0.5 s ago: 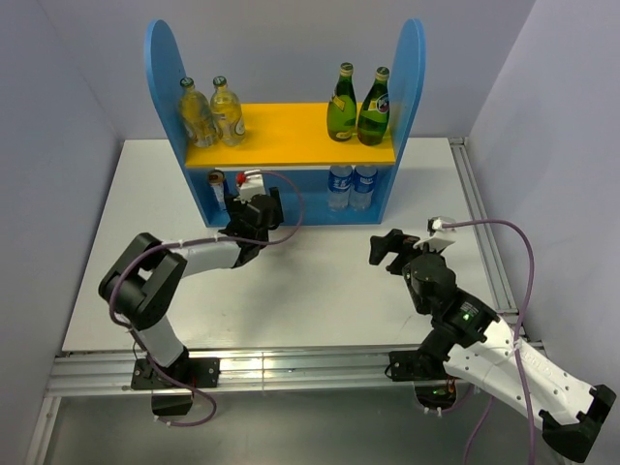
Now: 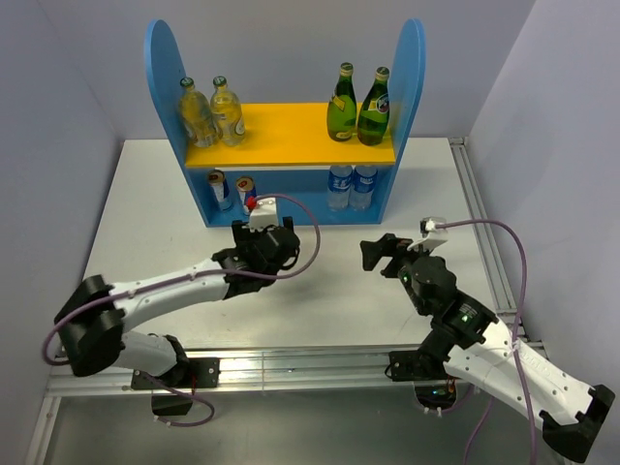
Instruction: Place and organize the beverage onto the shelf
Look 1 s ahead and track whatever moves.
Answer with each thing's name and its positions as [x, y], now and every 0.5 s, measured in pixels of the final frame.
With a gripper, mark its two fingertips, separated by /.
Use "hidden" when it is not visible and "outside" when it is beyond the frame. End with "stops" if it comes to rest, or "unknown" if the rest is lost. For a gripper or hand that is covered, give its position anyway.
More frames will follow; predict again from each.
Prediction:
robot's left gripper: [251, 237]/[283, 234] [193, 203]/[229, 191] [170, 205]/[208, 193]
robot's right gripper: [362, 242]/[393, 244] [388, 195]/[419, 198] [394, 201]/[425, 204]

